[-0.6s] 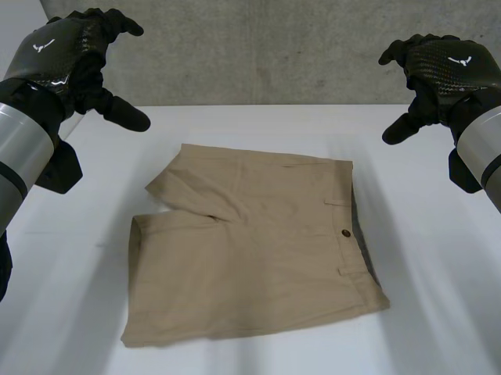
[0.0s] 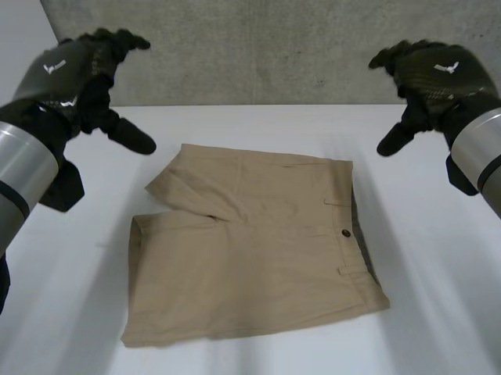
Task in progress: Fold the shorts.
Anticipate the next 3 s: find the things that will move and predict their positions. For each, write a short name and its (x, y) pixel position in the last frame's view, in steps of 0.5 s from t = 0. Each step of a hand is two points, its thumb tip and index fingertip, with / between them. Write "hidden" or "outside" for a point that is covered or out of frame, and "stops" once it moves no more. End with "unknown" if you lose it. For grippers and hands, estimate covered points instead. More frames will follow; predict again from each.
khaki shorts: (251, 246) (251, 246) (250, 245) (249, 245) (248, 242) (252, 250) (258, 266)
left robot hand: (153, 148)/(149, 46) (160, 327)/(187, 259) (162, 334)/(184, 282) (164, 340)/(180, 305) (161, 333)/(174, 307) (149, 331)/(160, 310) (136, 346)/(147, 325)
right robot hand: (380, 152)/(370, 66) (369, 320)/(323, 252) (363, 305)/(332, 261) (357, 290)/(342, 270) (355, 278)/(346, 263) (373, 293)/(363, 278) (395, 320)/(378, 305)

